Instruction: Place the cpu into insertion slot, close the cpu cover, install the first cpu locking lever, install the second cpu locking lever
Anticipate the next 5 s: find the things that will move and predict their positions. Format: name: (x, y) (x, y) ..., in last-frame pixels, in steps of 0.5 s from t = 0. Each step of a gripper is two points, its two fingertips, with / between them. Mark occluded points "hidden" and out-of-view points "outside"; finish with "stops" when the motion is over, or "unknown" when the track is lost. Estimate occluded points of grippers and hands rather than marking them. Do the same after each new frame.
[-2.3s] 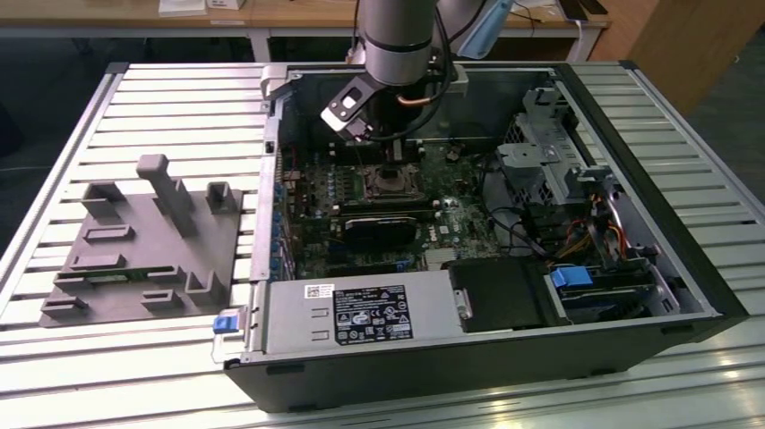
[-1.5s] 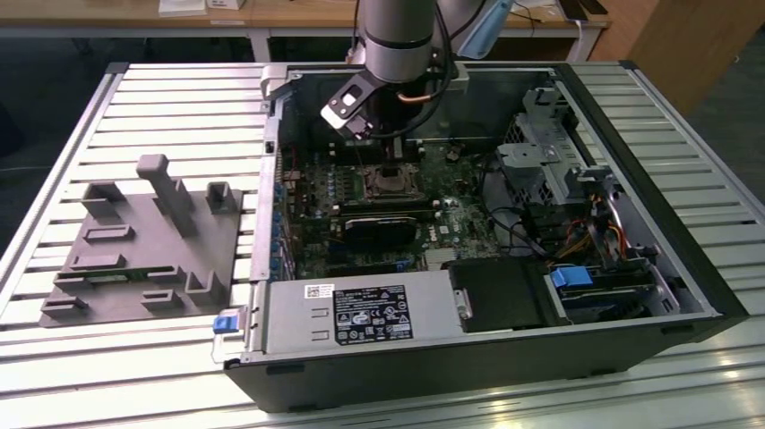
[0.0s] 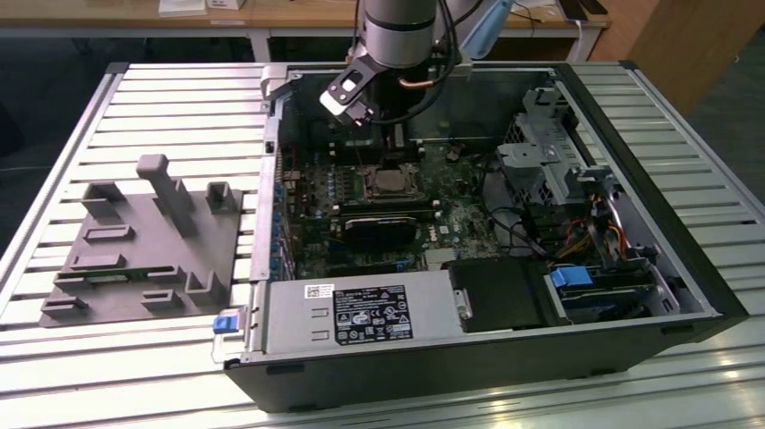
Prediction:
gripper: (397, 188)/(397, 188) (397, 184)/(397, 183) (397, 178)/(397, 178) (397, 174)/(397, 173) stops

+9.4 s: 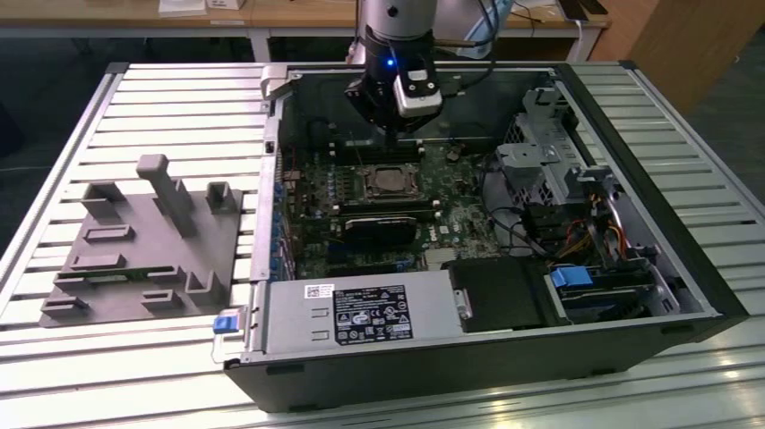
gripper: (397, 170)/(396, 170) (396, 170)/(396, 170) (396, 170)/(396, 170) (396, 169)/(396, 170) (395, 169)/(395, 170) (391, 170)/(390, 170) (386, 171)/(386, 171) (377, 172)/(377, 172) (367, 173)/(366, 173) (359, 175)/(358, 175) (355, 174)/(355, 174)

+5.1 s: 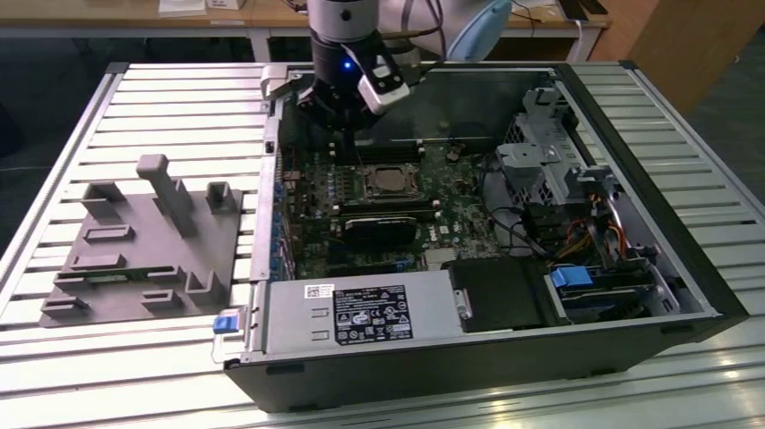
metal cpu locking lever: (359, 155) (359, 155) (359, 155) (361, 155) (367, 156) (374, 156) (380, 157) stops
gripper: (355, 173)/(354, 173) (352, 172)/(352, 172) (350, 170)/(350, 170) (350, 166)/(349, 166) (354, 165)/(354, 165) (368, 164)/(367, 164) (381, 163)/(381, 163) (387, 161)/(386, 161) (389, 163)/(389, 163) stops

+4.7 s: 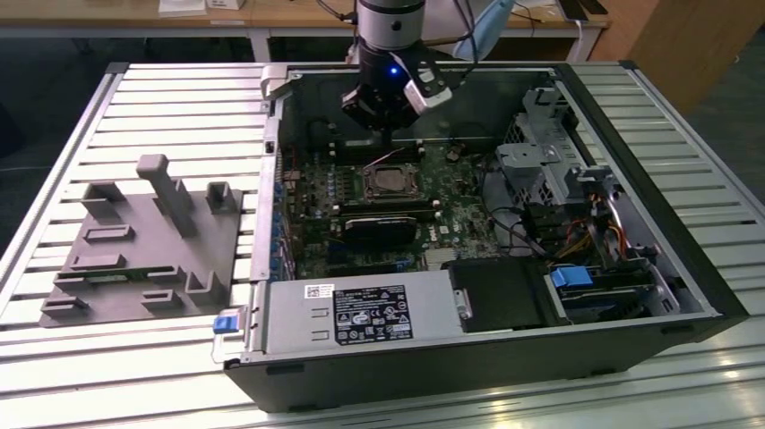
gripper: (390, 165)/(389, 165) (391, 167)/(391, 167) (393, 167)/(392, 167) (394, 167)/(394, 167) (395, 168)/(395, 168) (397, 168)/(397, 168) (399, 169)/(399, 169) (402, 170)/(401, 170) stops

